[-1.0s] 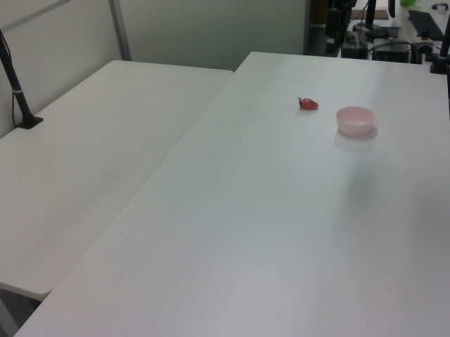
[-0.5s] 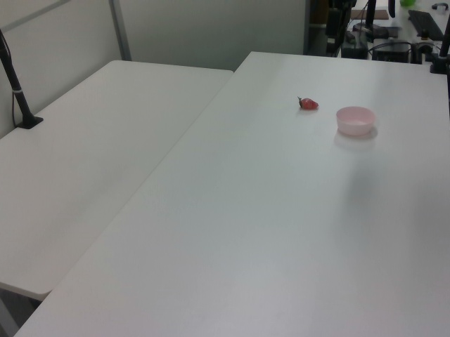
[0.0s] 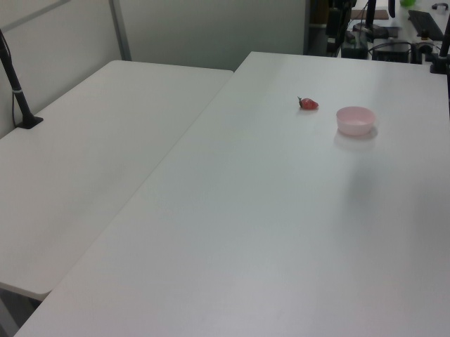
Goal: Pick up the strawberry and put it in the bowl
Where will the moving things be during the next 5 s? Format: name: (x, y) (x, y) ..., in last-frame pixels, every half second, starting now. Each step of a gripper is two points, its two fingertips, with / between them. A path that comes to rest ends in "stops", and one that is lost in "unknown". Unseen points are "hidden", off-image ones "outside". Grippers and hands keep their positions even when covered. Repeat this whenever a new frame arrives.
red strawberry: (308, 104) (308, 104) (308, 104) (308, 104) (308, 104) (307, 104) (315, 98) (349, 88) (359, 114) (359, 119) (360, 119)
gripper: (340, 43)/(332, 52) (348, 28)/(341, 39) (332, 62)/(326, 76) (318, 91)/(312, 105) (310, 99)/(303, 109) (307, 103)/(303, 109) (307, 97)/(303, 102) (352, 86)/(352, 91) (357, 113)/(358, 119) (354, 76)/(351, 88) (371, 39)/(359, 50)

